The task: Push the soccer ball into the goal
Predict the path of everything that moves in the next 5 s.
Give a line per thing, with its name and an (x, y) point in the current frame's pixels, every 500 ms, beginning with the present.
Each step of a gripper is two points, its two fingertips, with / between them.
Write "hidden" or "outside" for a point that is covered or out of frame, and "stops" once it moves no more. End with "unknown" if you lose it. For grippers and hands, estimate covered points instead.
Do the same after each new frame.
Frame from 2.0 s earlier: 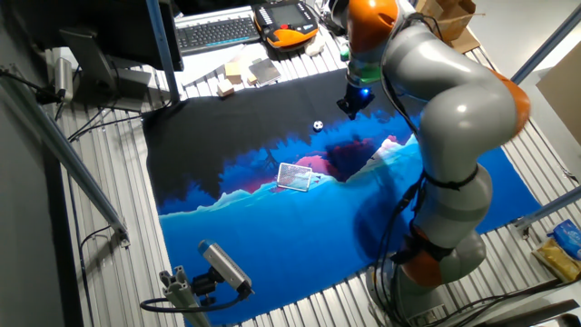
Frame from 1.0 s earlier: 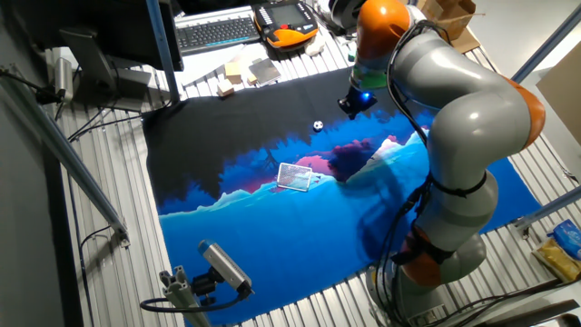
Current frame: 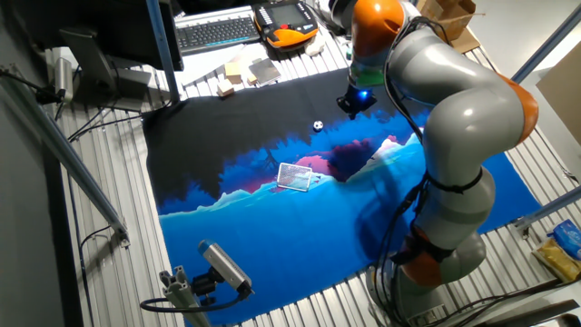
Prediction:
gripper: (350, 117)/(350, 117) (346, 114)/(349, 114) (337, 113)/(345, 115) (333, 115)/(341, 116) (329, 112)/(336, 114) stops

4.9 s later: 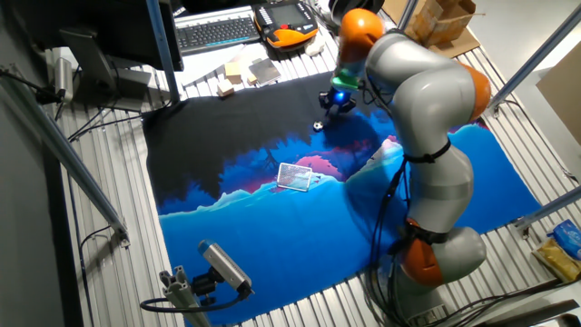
gripper: (326, 114)/(333, 116) (324, 114)/(336, 115) (326, 115)/(333, 116) (326, 115)/(333, 116) (323, 114)/(331, 116) (317, 115)/(325, 117) (316, 115)/(324, 117) (316, 115)/(323, 116) (315, 115)/(322, 117) (312, 120)/(320, 122) (310, 121)/(322, 124)

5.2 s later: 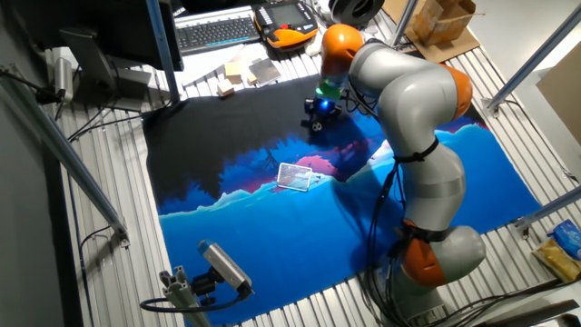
small black and white soccer ball: (317, 127) (317, 127) (317, 127) (316, 130) (315, 134) (314, 138) (313, 142) (313, 145) (313, 148) stops
gripper: (310, 119)/(322, 122) (313, 120)/(320, 122) (313, 121)/(320, 123) (312, 123)/(319, 125) (311, 128)/(318, 129) (310, 131)/(318, 133) (310, 135)/(317, 137) (310, 139)/(317, 141) (310, 141)/(317, 144) stops

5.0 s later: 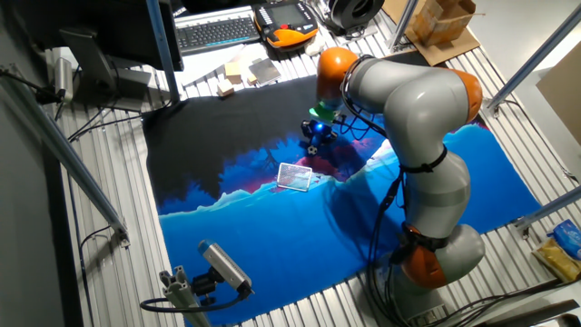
small black and white soccer ball: (311, 150) (312, 150) (312, 151) (312, 151) (313, 152) (313, 153) (310, 160) (306, 166) (302, 169) stops
gripper: (310, 143)/(317, 146) (310, 143)/(317, 146) (310, 143)/(317, 146) (310, 143)/(317, 145) (310, 143)/(317, 145) (311, 147)/(318, 149) (310, 153)/(316, 156) (307, 158)/(314, 162) (303, 160)/(310, 164) stops

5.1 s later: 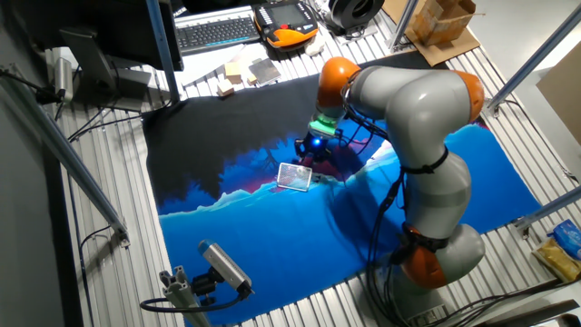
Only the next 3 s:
gripper: (301, 163)/(308, 165) (300, 163)/(308, 165) (302, 166)/(305, 166) (302, 164)/(305, 165) (305, 157)/(307, 157) (313, 147)/(313, 147) (321, 140)/(321, 140)

